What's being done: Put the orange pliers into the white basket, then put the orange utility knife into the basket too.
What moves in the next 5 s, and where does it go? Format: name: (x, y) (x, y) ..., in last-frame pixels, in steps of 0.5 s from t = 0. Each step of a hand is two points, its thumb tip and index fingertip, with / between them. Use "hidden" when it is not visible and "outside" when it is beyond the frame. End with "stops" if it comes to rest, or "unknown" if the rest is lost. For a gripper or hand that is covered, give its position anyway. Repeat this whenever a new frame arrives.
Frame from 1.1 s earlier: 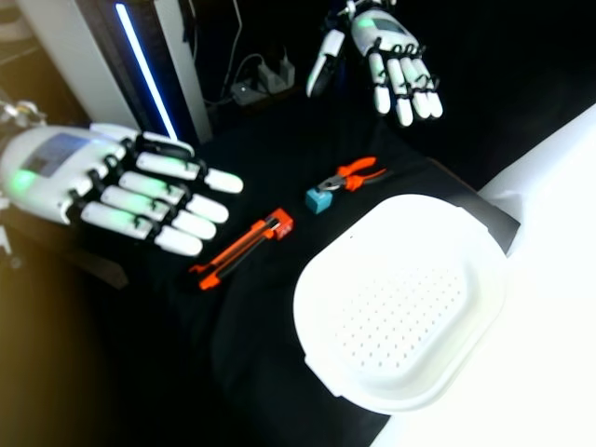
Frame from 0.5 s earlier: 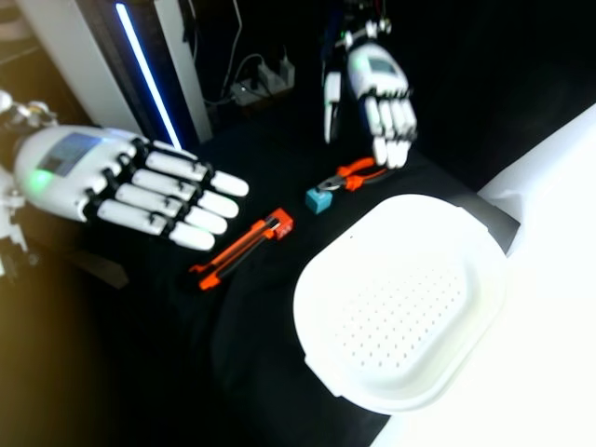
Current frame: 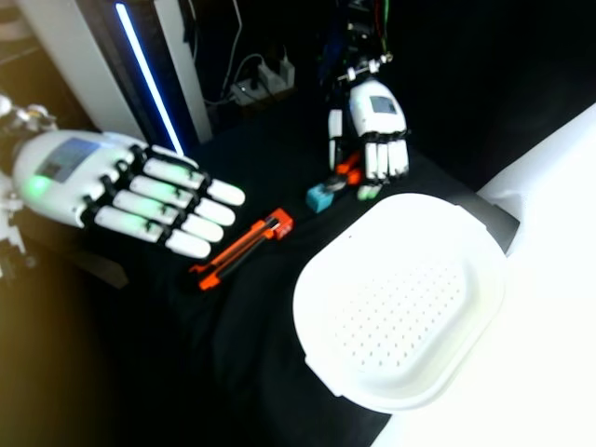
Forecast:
orange pliers: (353, 172) (372, 126) (384, 167) (395, 230) (380, 274) (374, 306) stops
orange utility knife: (232, 253) (232, 253) (232, 253) (232, 253) (232, 253) (232, 253) (221, 236) (211, 218) (250, 234) (303, 258) (345, 277)
left robot hand: (196, 168)/(241, 198) (195, 167)/(242, 198) (192, 170)/(245, 198) (189, 173)/(249, 198) (196, 181)/(253, 208) (214, 199)/(267, 226) (217, 195)/(268, 204) (219, 191)/(268, 181) (267, 203)/(318, 193) (326, 220)/(380, 212) (372, 233)/(430, 228)
right robot hand: (334, 170)/(363, 197) (358, 150)/(383, 149) (366, 186)/(390, 189) (370, 235)/(395, 250) (362, 204)/(425, 247) (366, 125)/(434, 134) (374, 120)/(424, 131) (382, 115)/(414, 127) (375, 112)/(411, 124) (364, 109)/(410, 120) (356, 106)/(410, 117)

